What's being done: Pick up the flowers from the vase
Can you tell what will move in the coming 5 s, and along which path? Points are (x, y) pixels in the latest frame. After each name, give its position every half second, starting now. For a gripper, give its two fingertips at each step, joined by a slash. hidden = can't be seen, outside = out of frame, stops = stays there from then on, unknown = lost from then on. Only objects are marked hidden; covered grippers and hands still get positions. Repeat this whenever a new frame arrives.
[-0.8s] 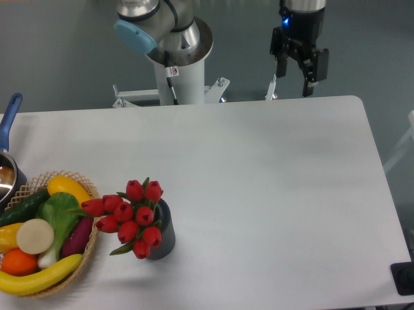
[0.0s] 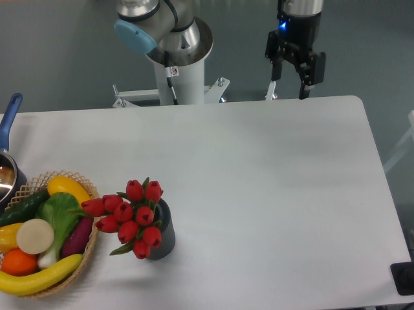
red tulip bouquet: (129, 218) (129, 218) (129, 218) (129, 218) (129, 218) (129, 218) (129, 218) (129, 218) (127, 216) (124, 212) (123, 211)
gripper: (302, 96)/(277, 79) (296, 104)/(263, 90) (255, 145)/(222, 126) (206, 175)/(177, 150) (193, 187)/(161, 160) (178, 213)/(150, 183) (169, 223)/(143, 192) (159, 228)/(134, 196) (150, 231)/(127, 199) (141, 226)/(129, 209) (141, 222)/(132, 211)

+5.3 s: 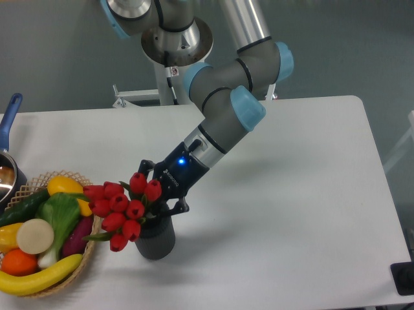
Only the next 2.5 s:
red tulip bouquet: (123, 211) (119, 199) (115, 187) (113, 175) (119, 160) (195, 153)
gripper: (141, 222)/(133, 211) (137, 212)/(128, 201) (129, 203)/(118, 190) (127, 197)/(114, 184) (131, 185)/(117, 171) (206, 180)/(189, 168)

